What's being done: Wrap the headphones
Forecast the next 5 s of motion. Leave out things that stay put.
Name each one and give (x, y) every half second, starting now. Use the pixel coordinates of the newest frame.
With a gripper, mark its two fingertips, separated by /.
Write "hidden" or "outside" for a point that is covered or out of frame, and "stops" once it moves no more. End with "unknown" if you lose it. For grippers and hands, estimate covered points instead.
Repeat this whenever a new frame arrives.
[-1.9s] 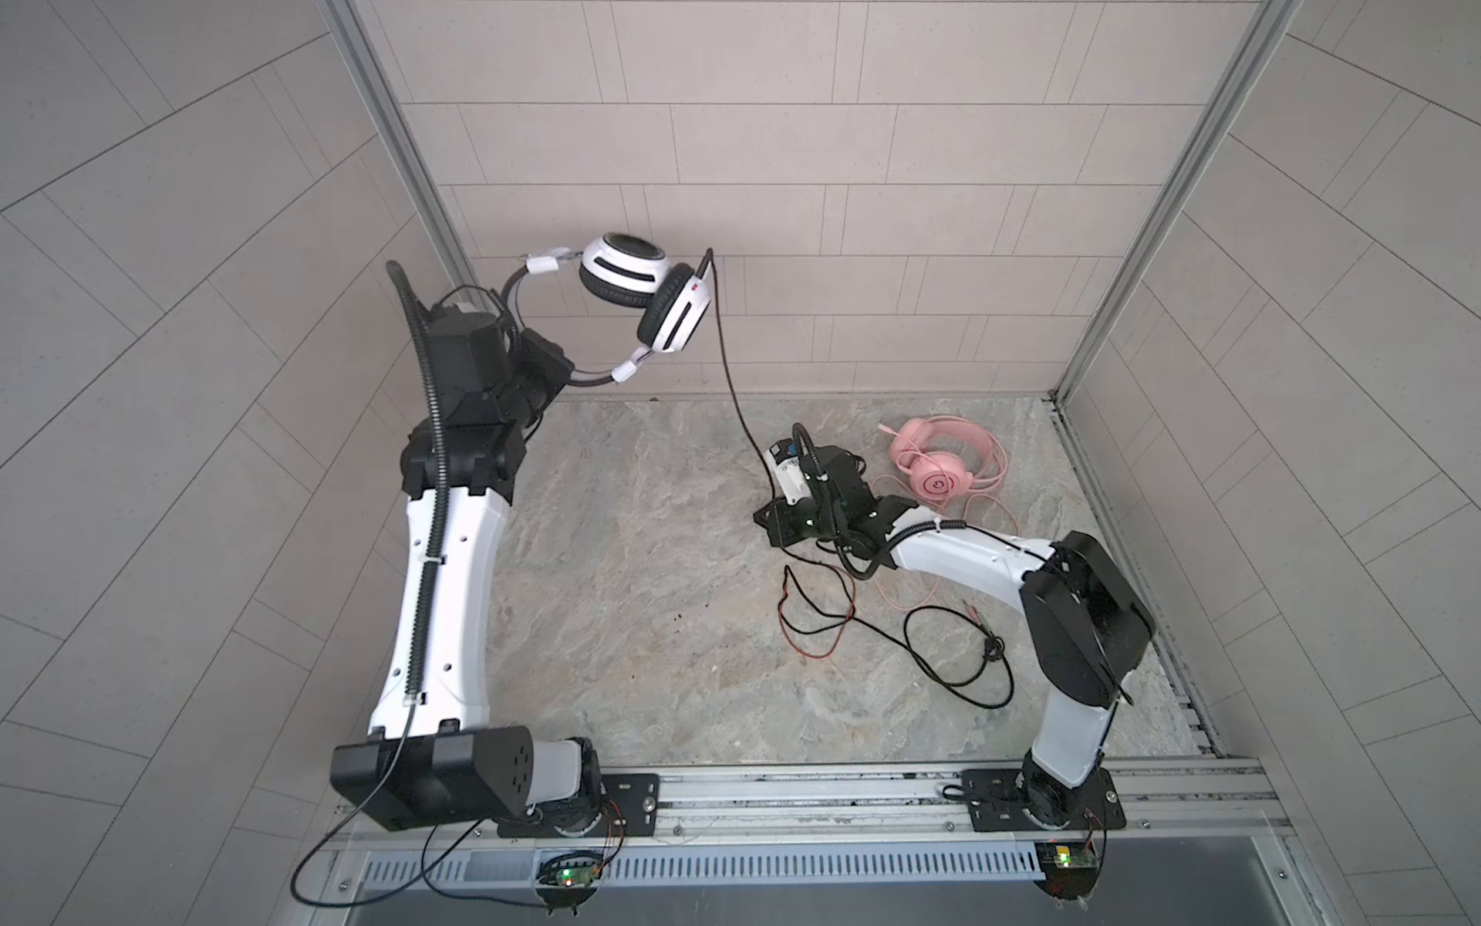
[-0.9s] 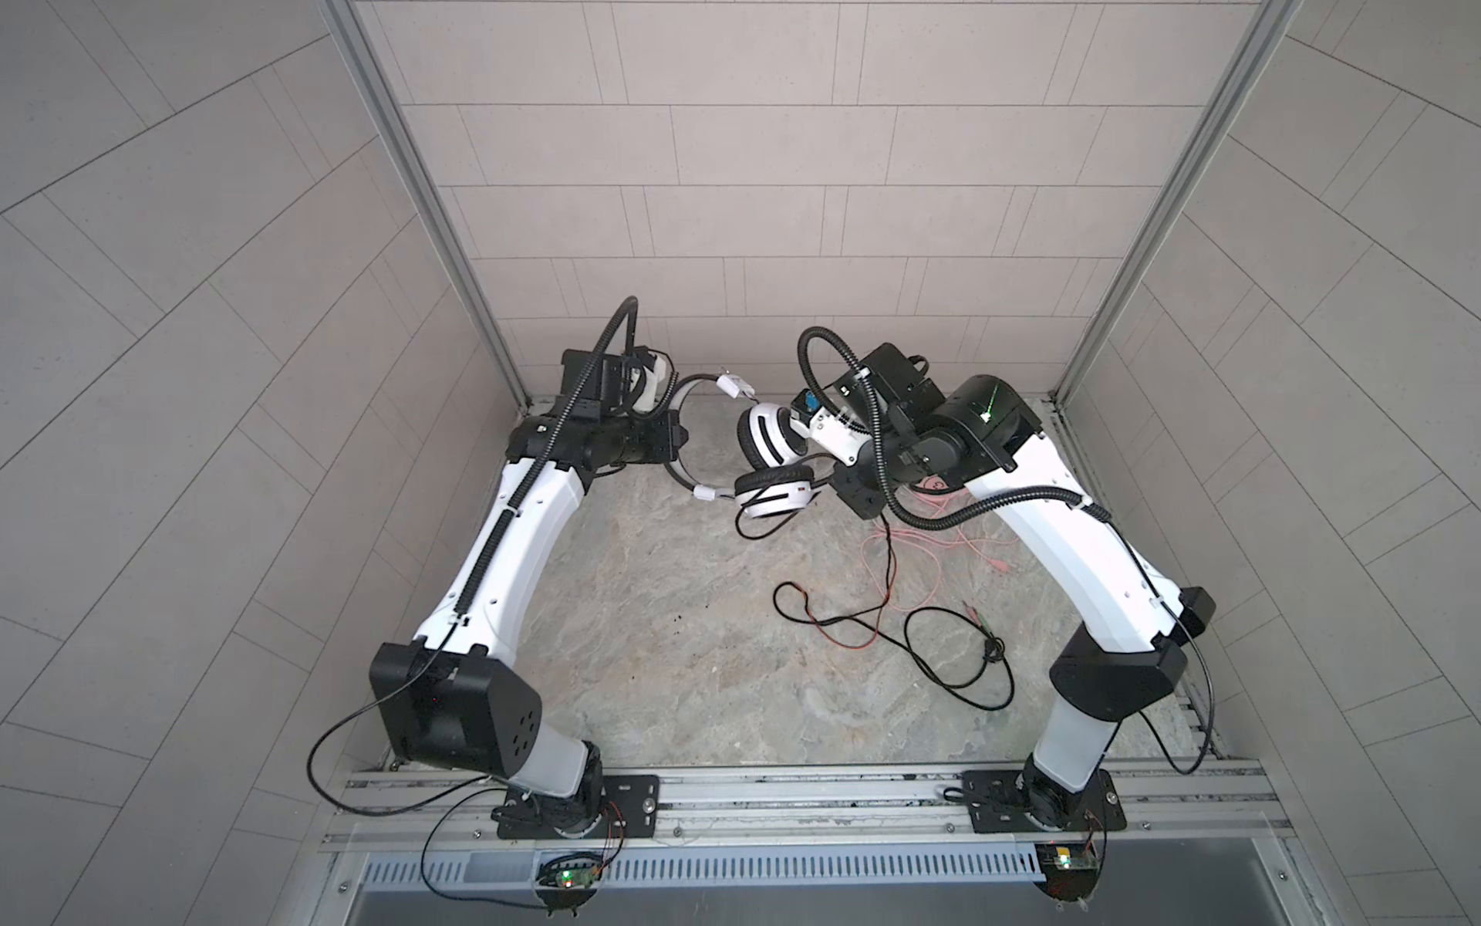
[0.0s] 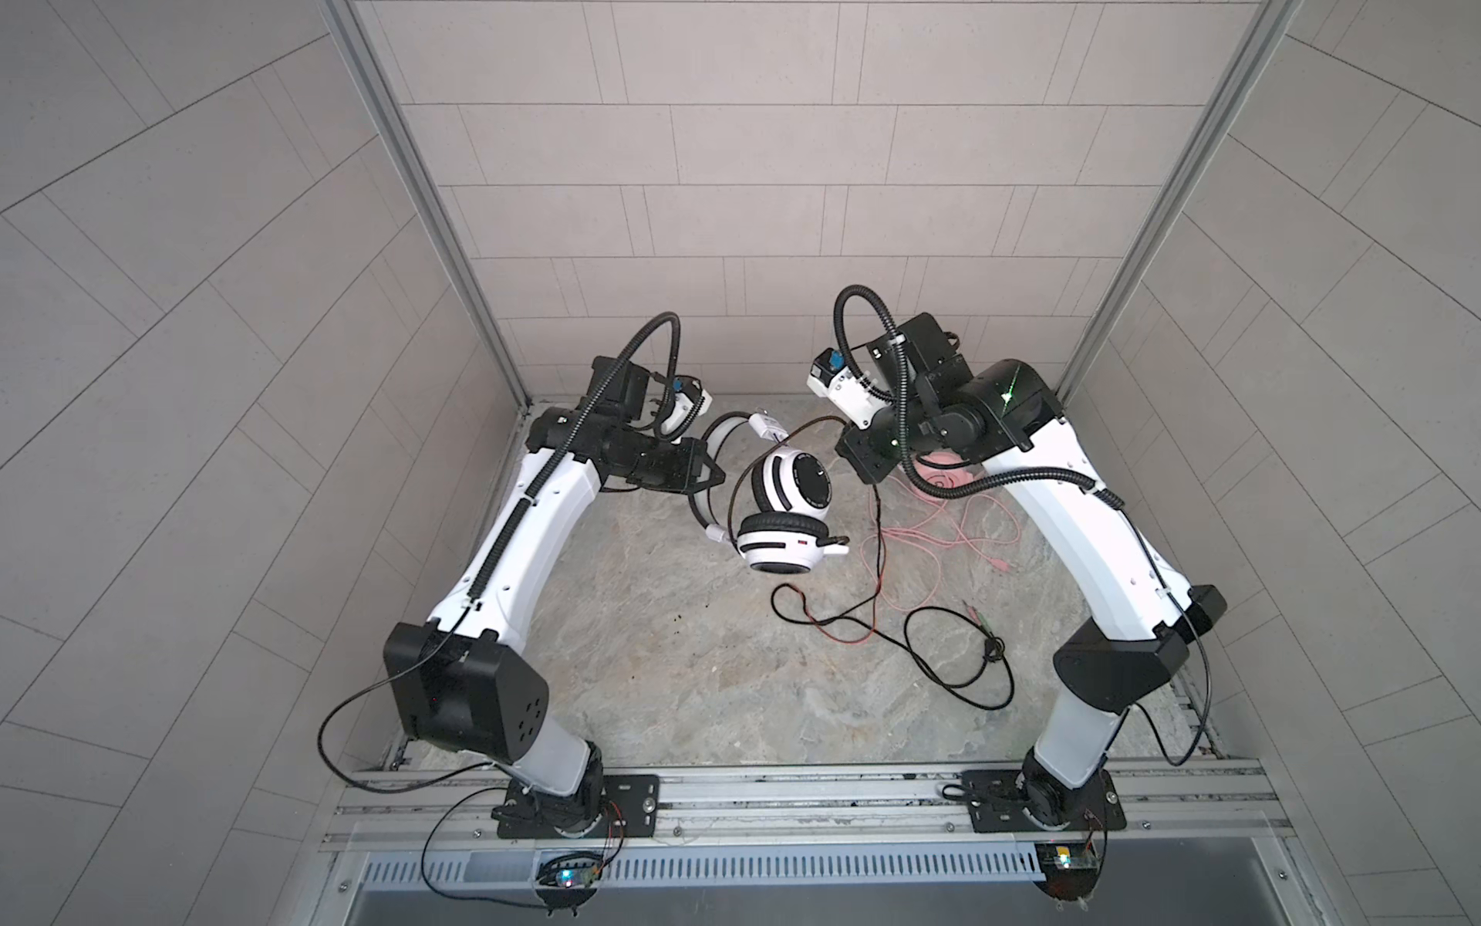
white and black wired headphones: (768, 498) (778, 500) (787, 477) (789, 449) (745, 405) (702, 360) (659, 335) (628, 347) (611, 370) (616, 396) (664, 432)
left gripper: (722, 470)/(720, 484) (733, 469)/(731, 481) (740, 450)/(738, 462) (750, 424)/(750, 438) (701, 400)/(704, 413) (652, 376)/(659, 389) (597, 364)/(608, 378) (547, 372)/(560, 388) (525, 381)/(539, 397) (530, 394)/(541, 410) (592, 418)/(598, 434)
right gripper: (838, 435)/(842, 447) (835, 442)/(839, 453) (833, 461)/(838, 472) (822, 486)/(826, 495) (786, 521)/(790, 530) (750, 556)/(753, 565) (731, 585)/(734, 594) (734, 606)/(739, 615) (735, 622)/(741, 632) (752, 613)/(759, 623) (784, 562)/(791, 571)

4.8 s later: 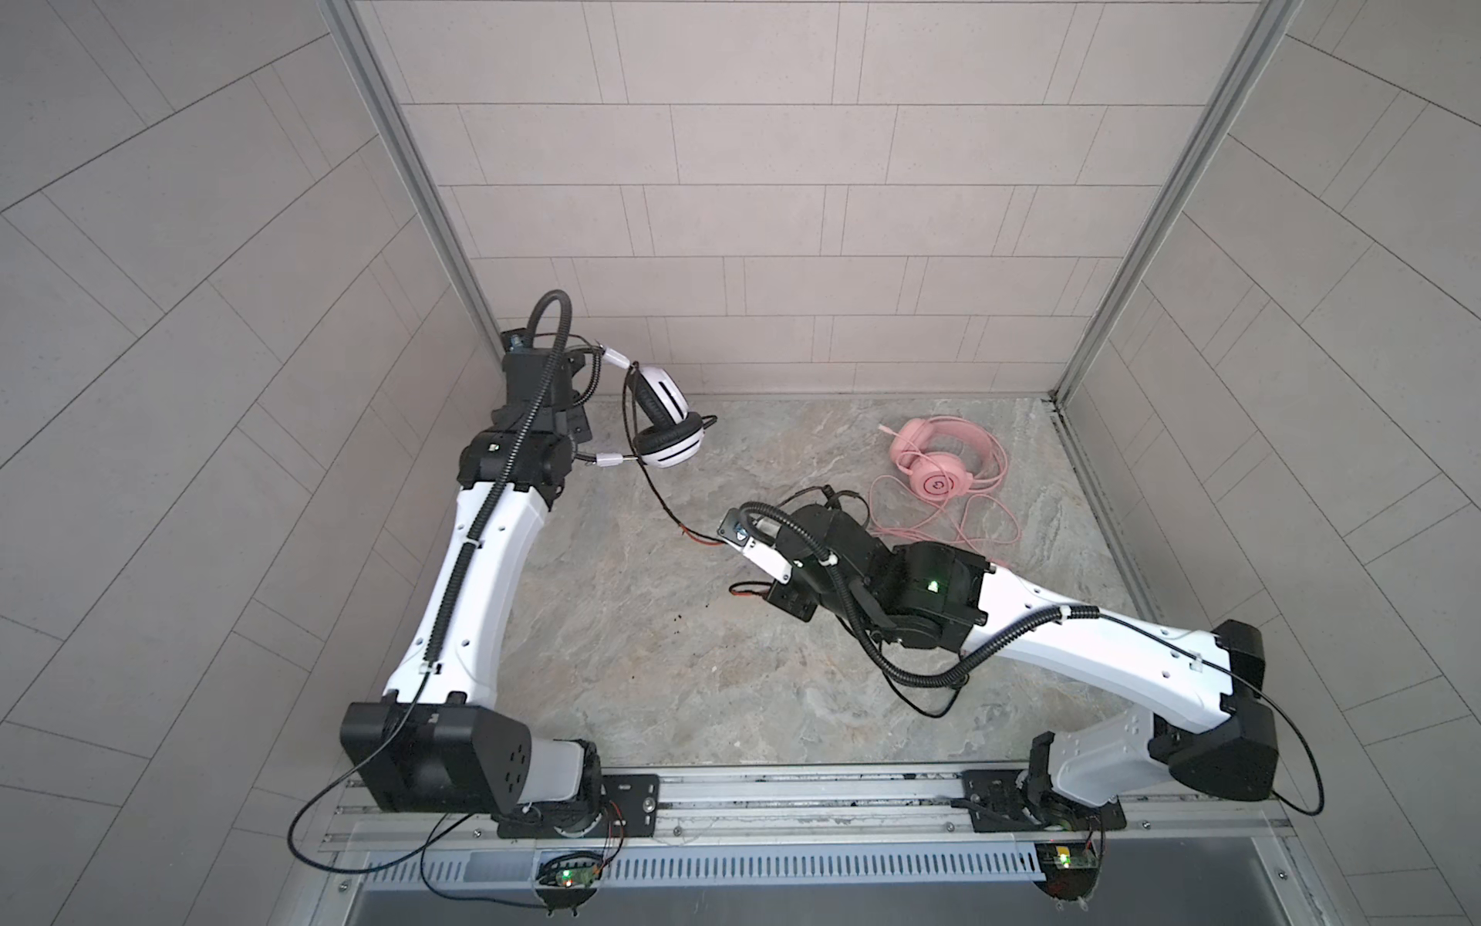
white and black wired headphones: (643, 412) (695, 462) (744, 510) (779, 545) (790, 551) (799, 535) (799, 511) (781, 468) (741, 400) (676, 345) (612, 319)
left gripper: (569, 403)/(576, 419) (627, 440)/(630, 456) (684, 474)/(682, 489) (727, 490)/(720, 504) (743, 488)/(737, 501) (758, 472)/(754, 484) (760, 447)/(759, 459) (741, 408)/(743, 421) (691, 372)/(697, 385) (622, 348)/(630, 362) (562, 340)/(572, 354)
right gripper: (766, 590)/(773, 600) (811, 520)/(818, 529) (852, 457)/(858, 467) (869, 440)/(874, 452) (860, 477)/(865, 488) (848, 507)/(852, 518) (838, 524)/(843, 533) (815, 536)/(818, 546) (793, 549)/(796, 558) (787, 557)/(789, 566) (788, 564)/(790, 574)

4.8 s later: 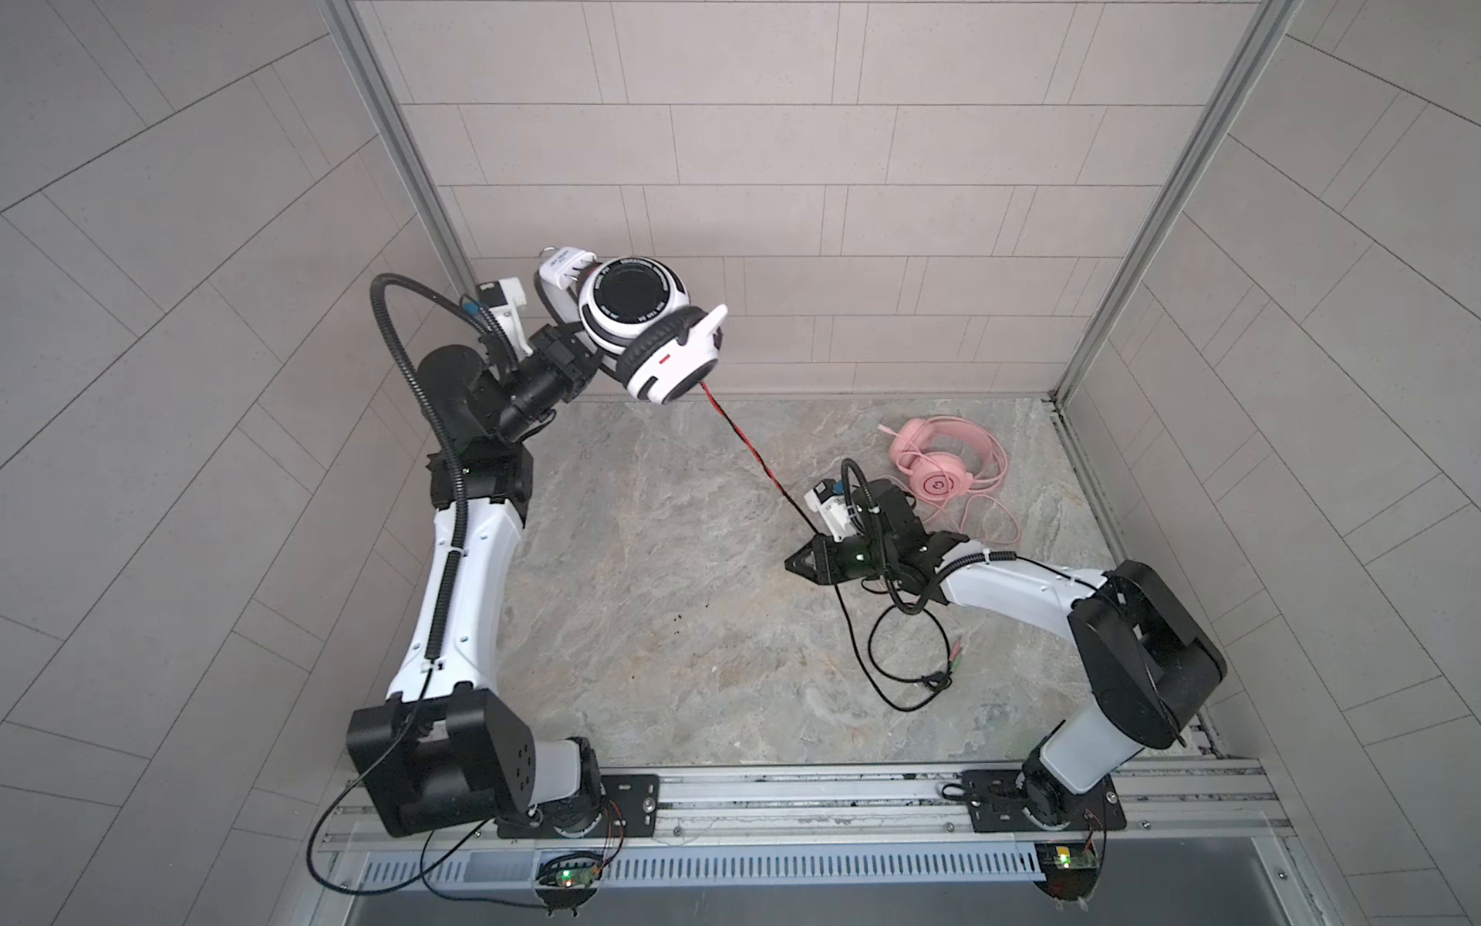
white and black wired headphones: (629, 322) (587, 316) (545, 309) (502, 303) (553, 349) (640, 415) (698, 472) (712, 503) (732, 518) (784, 574) (792, 556)
left gripper: (581, 336)/(590, 350) (534, 346)/(545, 360) (487, 356)/(501, 371) (440, 366)/(456, 382) (488, 381)/(499, 397) (574, 405)/(580, 421) (649, 438)/(648, 454) (670, 454)/(665, 470) (690, 464)/(683, 480) (740, 505)/(731, 519) (749, 485)/(744, 498)
right gripper: (784, 560)/(787, 569) (792, 570)/(795, 580) (800, 580)/(804, 590) (808, 590)/(812, 600) (814, 554)/(819, 563) (863, 477)/(867, 487) (924, 415)/(929, 426) (946, 398)/(949, 409) (949, 364)/(953, 375) (974, 343)/(977, 354) (960, 397)/(962, 408)

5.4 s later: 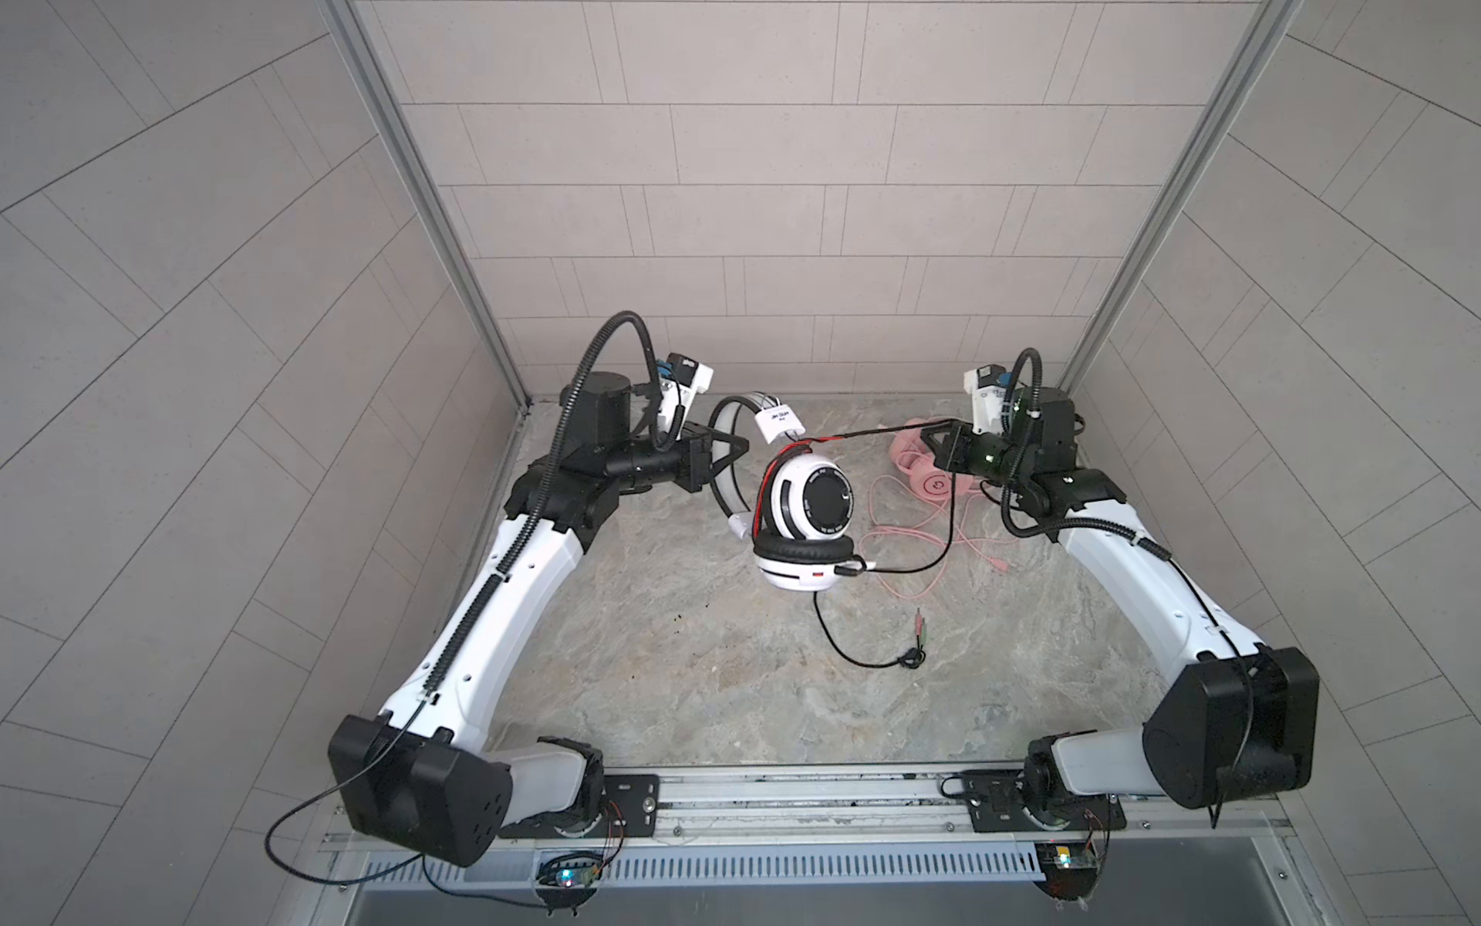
white and black wired headphones: (794, 502) (780, 431) (762, 391) (739, 355) (701, 324) (668, 341) (669, 419) (692, 486) (722, 535) (745, 546) (765, 563)
left gripper: (747, 442)/(747, 454) (736, 384)/(740, 396) (712, 363)/(718, 375) (677, 351)/(686, 363) (620, 347)/(634, 361) (585, 347)/(599, 365) (599, 403)/(611, 418) (629, 465)/(634, 482) (659, 505)/(659, 521) (683, 509)/(680, 526) (708, 511)/(702, 526)
right gripper: (921, 431)/(923, 440) (842, 493)/(845, 502) (787, 514)/(791, 523) (768, 542)/(771, 552) (759, 572)/(764, 581) (757, 591)/(762, 600) (788, 563)/(791, 573) (801, 530)/(805, 539) (824, 484)/(828, 493) (828, 449)/(833, 458) (830, 442)/(835, 451)

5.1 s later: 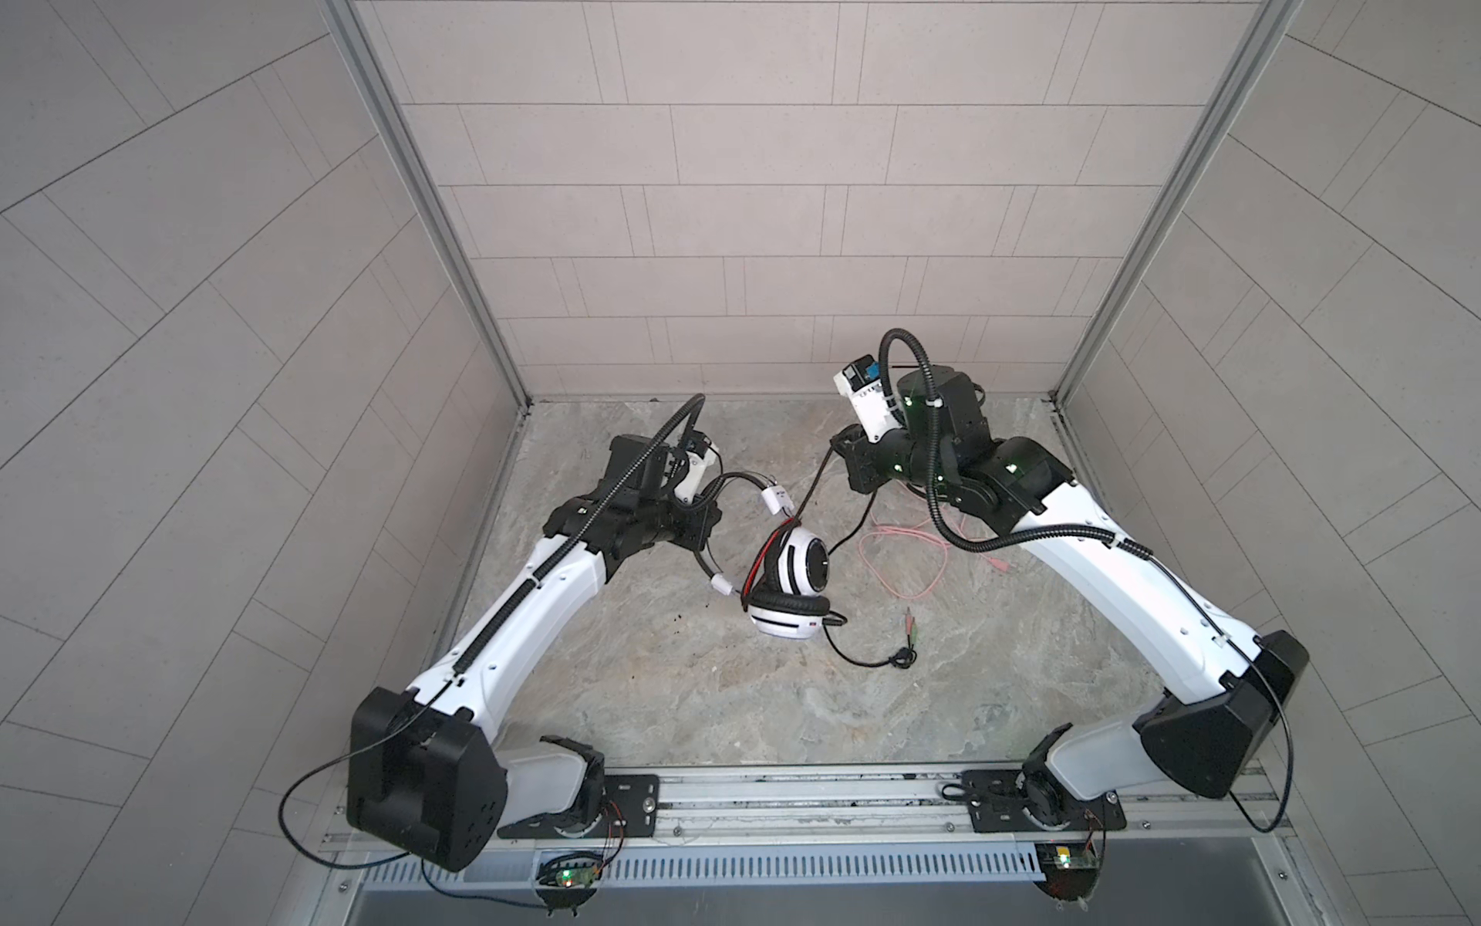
white and black wired headphones: (771, 567) (777, 566) (784, 565) (792, 548) (795, 513) (798, 470) (790, 414) (731, 374) (694, 391) (722, 451) (750, 512)
left gripper: (715, 512)/(708, 526) (725, 505)/(719, 519) (738, 500)/(734, 514) (747, 487)/(743, 501) (746, 456)/(746, 469) (744, 414)/(747, 426) (716, 378)/(724, 390) (633, 362)/(647, 380) (618, 376)/(629, 392) (656, 421)/(659, 437) (693, 466)/(689, 483)
right gripper: (831, 440)/(835, 449) (819, 461)/(823, 470) (808, 500)/(812, 509) (804, 522)/(809, 531) (781, 531)/(785, 541) (749, 541)/(752, 551) (743, 578)/(746, 587) (749, 632)/(754, 642) (745, 633)/(752, 642) (773, 573)/(780, 582) (801, 513)/(808, 522)

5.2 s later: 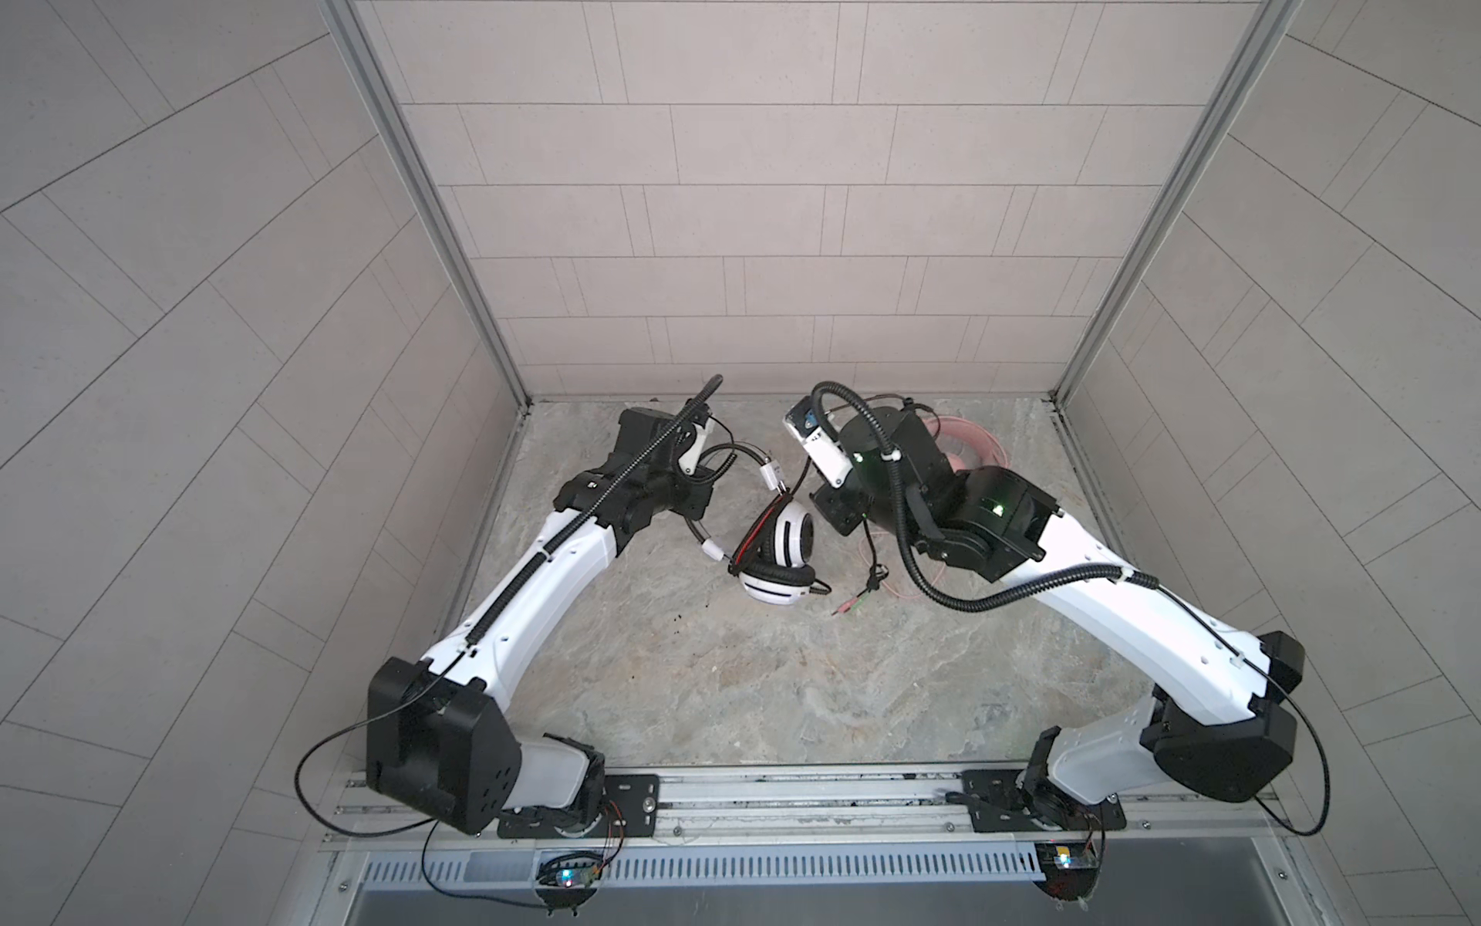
white and black wired headphones: (759, 532) (794, 558) (799, 506) (793, 450) (783, 417) (771, 413) (761, 429) (757, 442) (763, 452) (769, 462) (773, 468)
left gripper: (706, 482)/(699, 498) (764, 479)/(759, 493) (758, 443)/(759, 457) (738, 407)/(744, 421) (718, 396)/(725, 410) (699, 409)/(707, 423) (689, 430)/(699, 444) (685, 446)/(697, 460) (692, 456)/(705, 470) (699, 466)/(713, 480) (703, 472)/(717, 486)
right gripper: (810, 493)/(817, 502) (845, 479)/(849, 491) (846, 502)/(851, 512) (825, 514)/(830, 523) (805, 516)/(810, 526) (796, 513)/(798, 523) (765, 501)/(769, 510) (747, 492)/(751, 502) stops

